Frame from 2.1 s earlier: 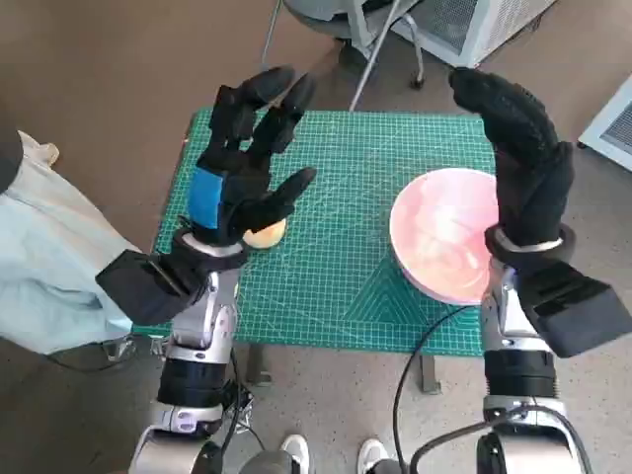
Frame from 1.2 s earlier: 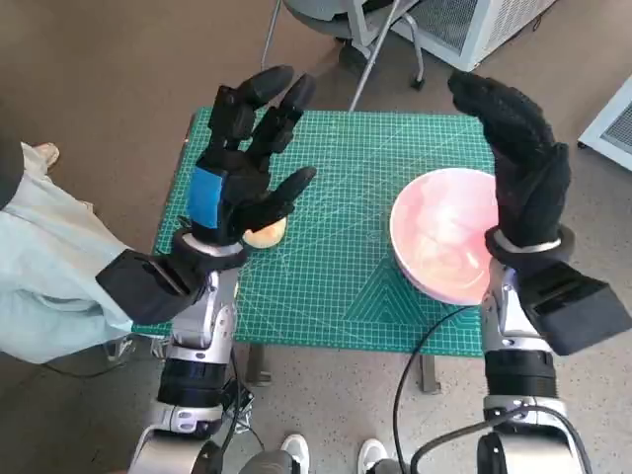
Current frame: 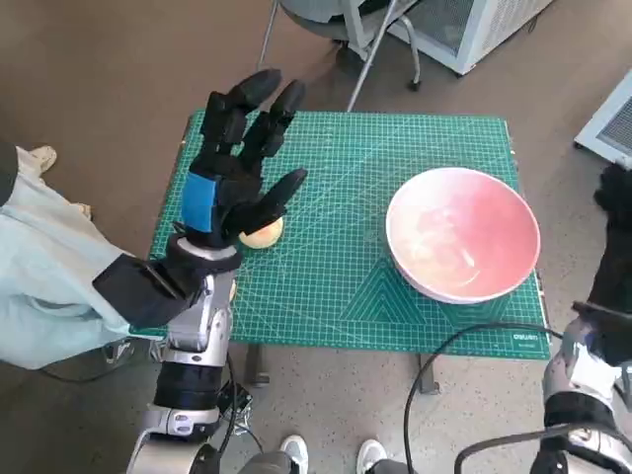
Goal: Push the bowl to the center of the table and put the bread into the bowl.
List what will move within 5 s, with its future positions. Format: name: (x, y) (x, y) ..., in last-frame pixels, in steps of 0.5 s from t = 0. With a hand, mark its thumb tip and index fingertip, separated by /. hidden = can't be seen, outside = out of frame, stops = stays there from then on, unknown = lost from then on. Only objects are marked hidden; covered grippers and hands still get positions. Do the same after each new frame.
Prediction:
pink bowl: (466, 236) (466, 236) (445, 235) (425, 233) (391, 219) (364, 213) (358, 211) stops
left robot hand: (304, 173)/(299, 83) (296, 170)/(292, 79) (287, 174)/(282, 84) (278, 178)/(272, 90) (267, 189)/(257, 103) (245, 202)/(234, 118) (214, 227)/(202, 145) (174, 260)/(179, 180) (174, 289)/(200, 215) (176, 302)/(220, 245) (185, 304)/(233, 254)
right robot hand: (630, 202)/(620, 170) (630, 235)/(599, 201) (607, 226)/(568, 195) (582, 216)/(537, 189) (554, 173)/(507, 149) (533, 158)/(484, 138) (533, 148)/(484, 128) (548, 113)/(492, 89) (538, 118)/(429, 63) (536, 148)/(417, 85) (534, 150)/(412, 85)

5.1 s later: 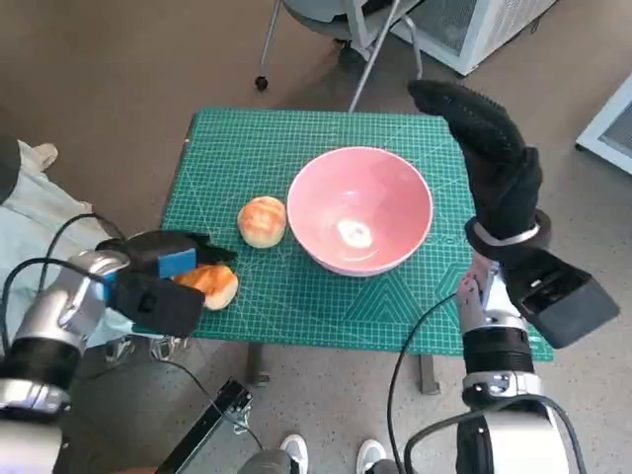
oblong striped bread: (201, 277) (202, 266) (197, 234) (259, 179) (321, 155) (352, 197) (347, 227) stops
left robot hand: (186, 304)/(235, 256) (187, 291)/(234, 242) (181, 259)/(222, 208) (239, 205)/(288, 148) (299, 179)/(353, 125) (333, 208)/(389, 163) (323, 213)/(382, 155) (302, 193)/(357, 116) (257, 192)/(296, 115) (240, 211)/(269, 141) (247, 225)/(274, 162)
right robot hand: (533, 150)/(412, 85) (535, 154)/(416, 88) (536, 156)/(419, 93) (547, 155)/(428, 91) (551, 156)/(432, 91) (549, 161)/(432, 96) (559, 164)/(442, 97) (564, 164)/(449, 95) stops

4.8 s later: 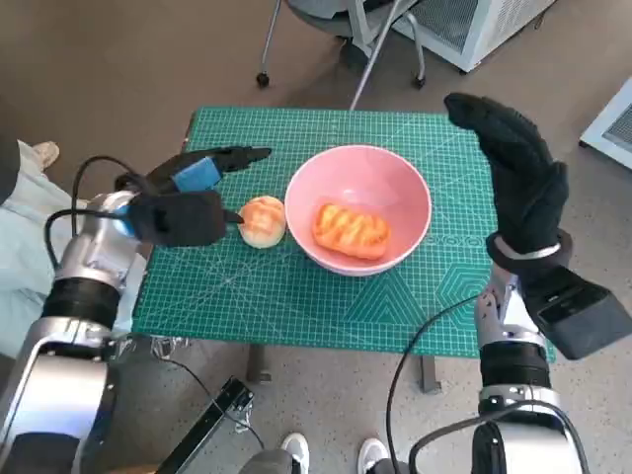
round bread bun: (263, 222) (263, 222) (266, 222) (259, 218) (263, 199) (305, 171) (347, 144) (361, 195) (351, 194) (367, 191) (353, 196)
left robot hand: (243, 220)/(271, 151) (255, 234)/(280, 183) (266, 241)/(285, 197) (261, 237)/(276, 197) (263, 220)/(284, 180) (300, 197)/(331, 148) (338, 175)/(378, 117) (346, 209)/(397, 139) (363, 179)/(370, 65) (337, 145)/(325, 10) (304, 143)/(295, 29)
right robot hand: (562, 164)/(448, 98) (563, 165)/(448, 99) (565, 165)/(449, 100) (566, 167)/(448, 101) (566, 167)/(449, 101) (563, 166)/(447, 101) (561, 165)/(445, 102) (569, 168)/(450, 101) (576, 164)/(455, 92) (585, 143)/(465, 65) (586, 136)/(467, 50)

